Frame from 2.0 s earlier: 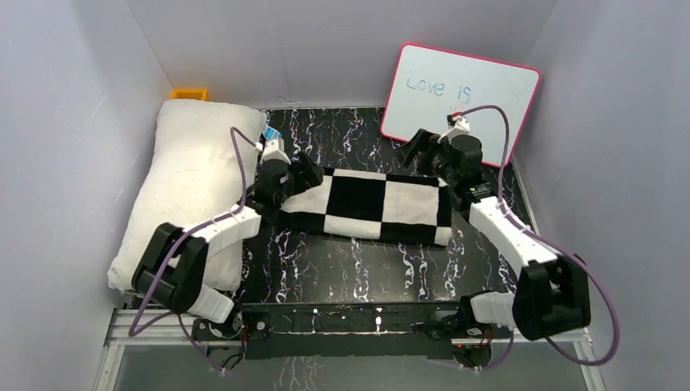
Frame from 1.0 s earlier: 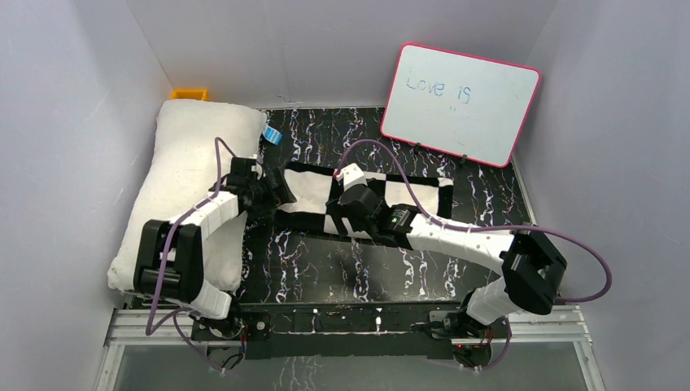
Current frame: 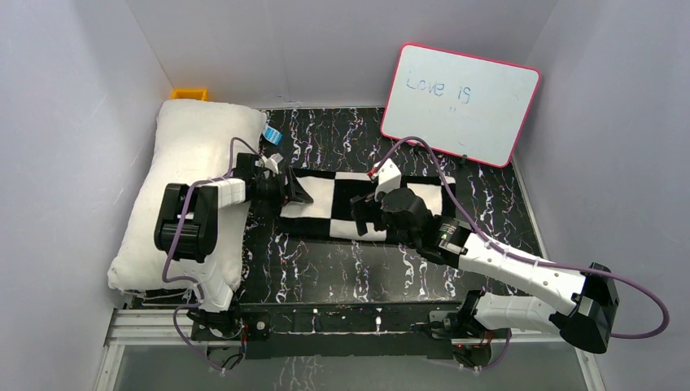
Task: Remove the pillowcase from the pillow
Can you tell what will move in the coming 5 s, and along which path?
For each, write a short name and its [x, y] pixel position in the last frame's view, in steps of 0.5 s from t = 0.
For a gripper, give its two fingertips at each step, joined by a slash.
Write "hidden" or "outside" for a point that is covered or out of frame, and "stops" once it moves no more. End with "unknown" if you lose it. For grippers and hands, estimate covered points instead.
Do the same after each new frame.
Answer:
black-and-white checkered pillowcase: [367, 206] [373, 210] [287, 149] [289, 142] [335, 177] [369, 187] [317, 106] [284, 105] [307, 126] [317, 139] [310, 144]
robot's left gripper: [300, 212]/[313, 202] [313, 219]/[314, 218] [254, 128]/[256, 127] [216, 70]/[219, 70] [373, 149]/[375, 150] [422, 160]/[424, 161] [285, 50]/[288, 50] [234, 69]/[238, 70] [291, 84]/[294, 85] [295, 96]/[298, 96] [297, 91]/[300, 91]
robot's right gripper: [353, 212]/[382, 197] [352, 213]/[381, 198] [351, 205]/[381, 187] [364, 184]/[396, 165] [407, 176]/[444, 164] [430, 169]/[469, 162] [409, 173]/[448, 162] [386, 185]/[422, 169] [387, 186]/[422, 170] [356, 216]/[381, 192] [332, 221]/[352, 197]

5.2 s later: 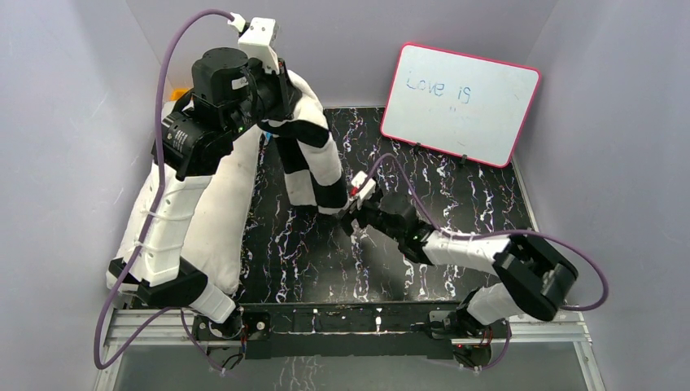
black-and-white checkered pillowcase: [307, 146] [303, 139] [308, 131] [320, 163] [332, 197] [339, 191] [346, 185] [347, 184] [347, 184] [347, 186] [345, 201]
robot's left gripper: [298, 90]/[301, 91] [303, 87]/[306, 88] [294, 83]/[297, 83] [276, 86]/[280, 87] [331, 111]/[334, 111] [329, 122]/[331, 122] [325, 108]/[351, 106] [282, 99]/[310, 95] [307, 218]/[326, 215] [310, 222]/[325, 218] [317, 238]/[318, 238]
robot's right gripper: [333, 213]/[353, 190] [315, 193]/[333, 171] [330, 165]/[333, 163] [321, 217]/[321, 216] [334, 257]/[335, 256] [344, 238]/[344, 238] [349, 238]/[370, 229] [357, 210]/[382, 199] [349, 221]/[372, 210] stops

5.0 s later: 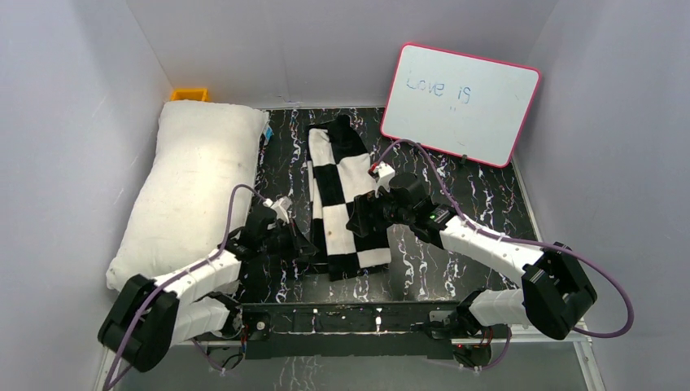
robot's left gripper: [316, 251]/[318, 250] [312, 250]/[332, 243] [317, 238]/[336, 233] [324, 264]/[338, 259] [332, 264]/[344, 259] [333, 264]/[342, 260] [337, 262]/[338, 262] [331, 236]/[332, 235] [310, 270]/[311, 269] [313, 250]/[314, 250] [304, 259]/[305, 259]
robot's right gripper: [347, 225]/[369, 214] [348, 226]/[369, 215] [349, 226]/[371, 215] [353, 225]/[375, 213] [354, 225]/[377, 213] [356, 228]/[378, 216] [356, 227]/[378, 216] [357, 224]/[379, 213] [357, 227]/[380, 215] [317, 188]/[339, 177] [313, 192]/[329, 183]

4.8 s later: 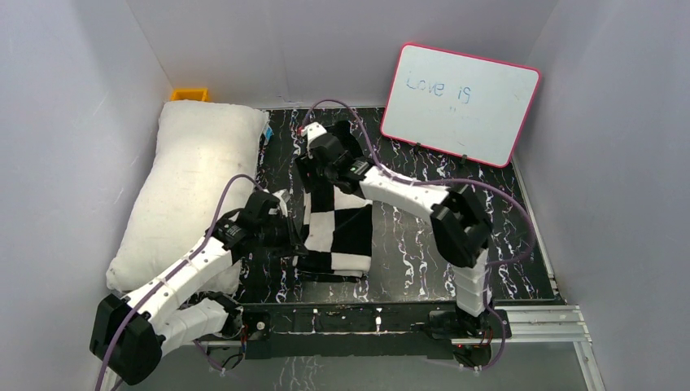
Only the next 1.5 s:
robot's left gripper: [307, 253]/[308, 252] [304, 261]/[306, 260] [300, 250]/[301, 249] [284, 258]/[286, 257]
robot's right gripper: [303, 182]/[323, 171] [317, 189]/[326, 184] [315, 173]/[315, 173] [295, 180]/[313, 171]

